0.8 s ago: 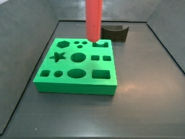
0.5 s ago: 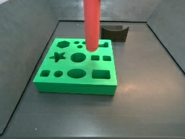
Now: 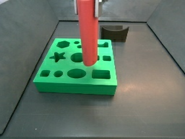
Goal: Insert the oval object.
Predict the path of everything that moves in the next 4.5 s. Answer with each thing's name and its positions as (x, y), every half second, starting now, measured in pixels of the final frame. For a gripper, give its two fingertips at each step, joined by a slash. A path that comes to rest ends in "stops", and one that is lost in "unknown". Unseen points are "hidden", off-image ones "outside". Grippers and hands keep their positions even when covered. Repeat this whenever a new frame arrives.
red oval peg: (89, 34) (87, 38) (85, 41) (83, 44) (80, 47) (77, 49) (75, 52) (75, 59) (74, 66) (74, 68)
green shape board: (78, 65) (78, 65) (78, 65) (78, 65) (78, 65) (78, 65) (78, 65) (78, 66) (77, 69) (76, 70)
gripper: (97, 14)/(80, 12) (92, 23)/(80, 18) (87, 28)/(81, 22) (81, 31)/(81, 25) (68, 35)/(72, 28) (67, 38)/(72, 30) (68, 38)/(73, 31) (71, 49)/(75, 41) (70, 57)/(74, 49) (71, 65)/(76, 55)

